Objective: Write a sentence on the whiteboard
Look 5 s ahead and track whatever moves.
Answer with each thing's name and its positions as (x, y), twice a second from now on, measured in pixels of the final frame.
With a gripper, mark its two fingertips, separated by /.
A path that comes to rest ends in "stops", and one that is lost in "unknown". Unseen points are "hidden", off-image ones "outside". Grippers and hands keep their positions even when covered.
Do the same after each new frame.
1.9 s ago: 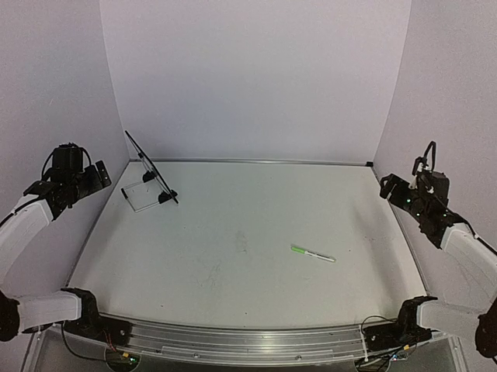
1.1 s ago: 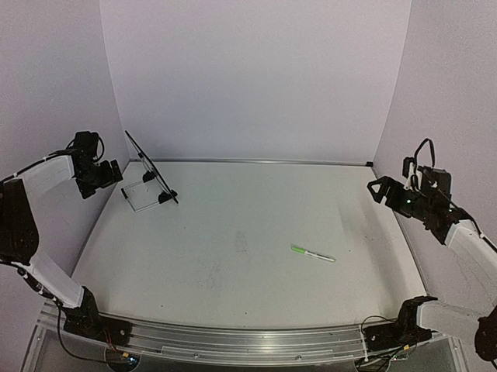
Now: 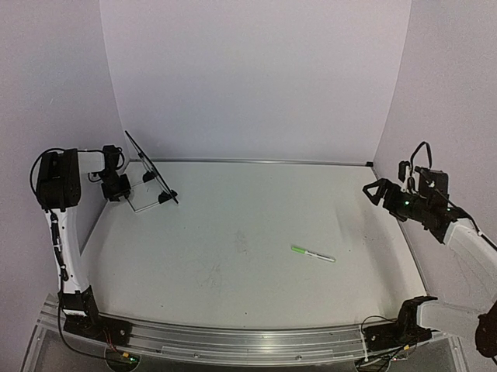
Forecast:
black-framed whiteboard with stand: (151, 168) (150, 169) (150, 171) (158, 173) (176, 183) (194, 199) (212, 219) (217, 227) (223, 234) stops
left gripper: (128, 196)/(122, 192) (128, 195)/(124, 192) (128, 195)/(125, 193) (136, 196)/(132, 194) (155, 199)/(152, 197) (174, 206)/(172, 203) (196, 214)/(195, 211) (203, 213)/(201, 210) (210, 212)/(207, 209) (183, 189)/(180, 186) (170, 181)/(167, 178)
right gripper: (363, 190)/(364, 186) (364, 189)/(365, 185) (364, 190)/(365, 186) (358, 200)/(359, 196) (344, 208)/(345, 204) (314, 219)/(315, 215) (294, 230)/(295, 226) (261, 258)/(264, 254) (228, 286)/(232, 281) (216, 289)/(223, 283) (211, 288)/(217, 281)

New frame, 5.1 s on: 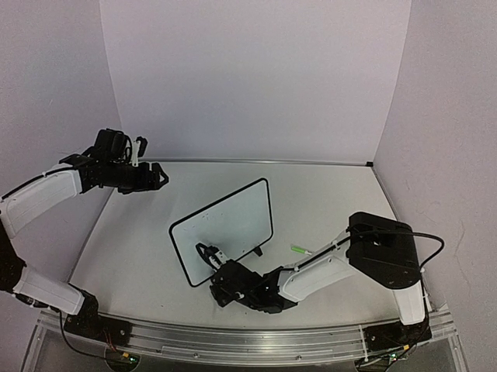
black-framed whiteboard with stand: (222, 232) (224, 222) (229, 209) (233, 201) stops
white marker pen: (315, 254) (315, 254) hidden hidden hidden (315, 254) (314, 256) (307, 262) (292, 259) (274, 254) (259, 254)
green marker cap: (298, 250) (298, 250) hidden hidden hidden (298, 250) (297, 250) (293, 251) (278, 245) (259, 235) (242, 235)
left gripper: (169, 181)/(166, 177) (158, 177)/(155, 174) (151, 177)/(149, 174) (149, 175)/(148, 172) (151, 176)/(150, 172) (164, 182)/(162, 178) (166, 186)/(164, 181) (167, 188)/(165, 183) (191, 206)/(190, 201) (224, 231)/(225, 225) (241, 233)/(241, 228)
right gripper: (210, 288)/(216, 281) (186, 294)/(189, 287) (172, 270)/(176, 264) (187, 254)/(191, 247) (228, 253)/(228, 247) (295, 248)/(295, 241) (303, 256)/(305, 249) (300, 262)/(302, 256) (286, 258)/(287, 253) (268, 251)/(269, 247) (251, 251)/(253, 247)

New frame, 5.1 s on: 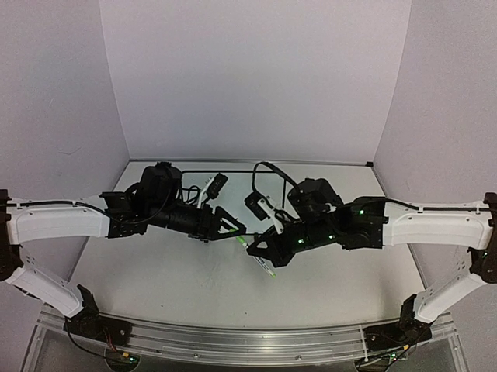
white marker pen: (256, 255) (255, 254) (247, 225) (241, 206) (233, 204) (231, 205) (231, 205) (230, 206) (228, 204) (228, 198) (227, 199)
green marker cap: (238, 236) (237, 235) (227, 209) (219, 193) (211, 191) (208, 192) (208, 190) (207, 192) (203, 190) (202, 184) (202, 185)
left gripper: (245, 232)/(244, 227) (243, 232)/(242, 228) (232, 206)/(231, 202) (224, 188)/(223, 184) (216, 186)/(214, 182) (213, 186)/(212, 182) (213, 185)/(211, 181) (212, 187)/(211, 182) (207, 185)/(206, 180) (206, 180)/(204, 175) (207, 181)/(204, 176)
right gripper: (247, 251)/(249, 247) (246, 251)/(248, 247) (243, 233)/(245, 229) (232, 215)/(234, 209) (226, 209)/(227, 204) (225, 204)/(227, 199) (226, 204)/(228, 199) (226, 205)/(228, 200) (224, 210)/(226, 205) (223, 208)/(225, 203) (220, 204)/(222, 198)

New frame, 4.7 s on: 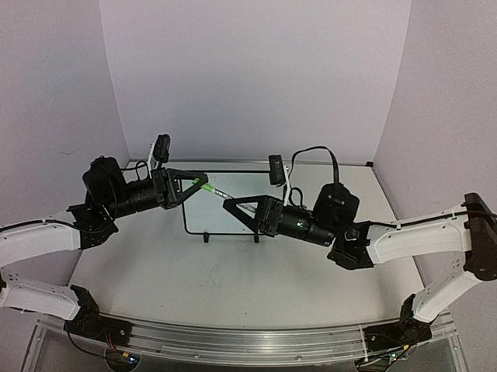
white marker pen: (228, 198) (227, 200) (226, 201) (226, 200) (239, 217) (258, 222) (279, 220) (284, 221) (285, 222) (284, 221) (281, 219)
green marker cap: (203, 184) (201, 186) (201, 188) (201, 187) (184, 164) (176, 192) (172, 246) (173, 264) (186, 269) (196, 271) (196, 271)
left gripper: (207, 180)/(205, 175) (206, 182)/(204, 177) (206, 183)/(203, 179) (206, 182)/(203, 178) (189, 159)/(187, 155) (180, 188)/(178, 184) (176, 245)/(176, 241) (179, 263)/(180, 259) (184, 251)/(186, 246) (187, 217)/(188, 211) (186, 194)/(184, 189)
right gripper: (223, 206)/(225, 201) (218, 202)/(220, 197) (216, 202)/(218, 196) (217, 201)/(219, 195) (233, 219)/(235, 214) (252, 224)/(253, 220) (270, 221)/(272, 217) stops

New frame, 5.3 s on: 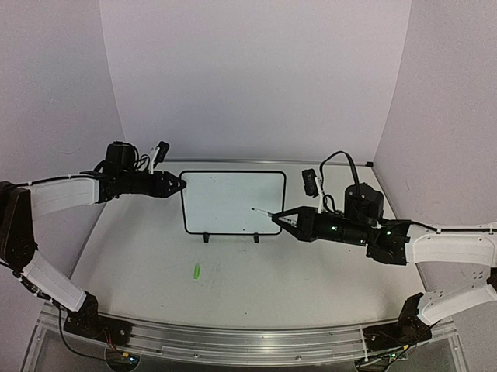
white marker pen: (280, 218) (276, 219) (271, 223) (269, 222) (267, 220) (265, 220) (264, 220) (262, 221) (251, 218) (235, 208) (218, 199)
right gripper: (272, 219)/(273, 215) (268, 220)/(269, 216) (262, 224)/(264, 220) (260, 223)/(262, 219) (258, 222)/(260, 218) (256, 222)/(257, 218) (256, 222)/(257, 218) (254, 223)/(255, 219) (243, 219)/(244, 214) (227, 209)/(227, 205) (210, 200)/(211, 196)

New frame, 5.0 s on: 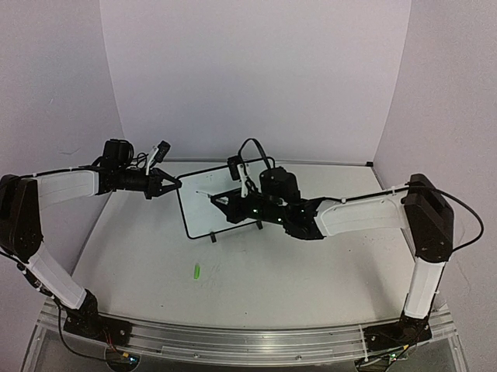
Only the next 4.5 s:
white marker pen: (218, 199) (207, 192) (206, 193) (206, 192) (208, 194) stops
right gripper: (210, 200)/(211, 196) (200, 194)/(200, 190) (198, 194)/(199, 190) (198, 193)/(198, 189) (200, 195)/(201, 191) stops

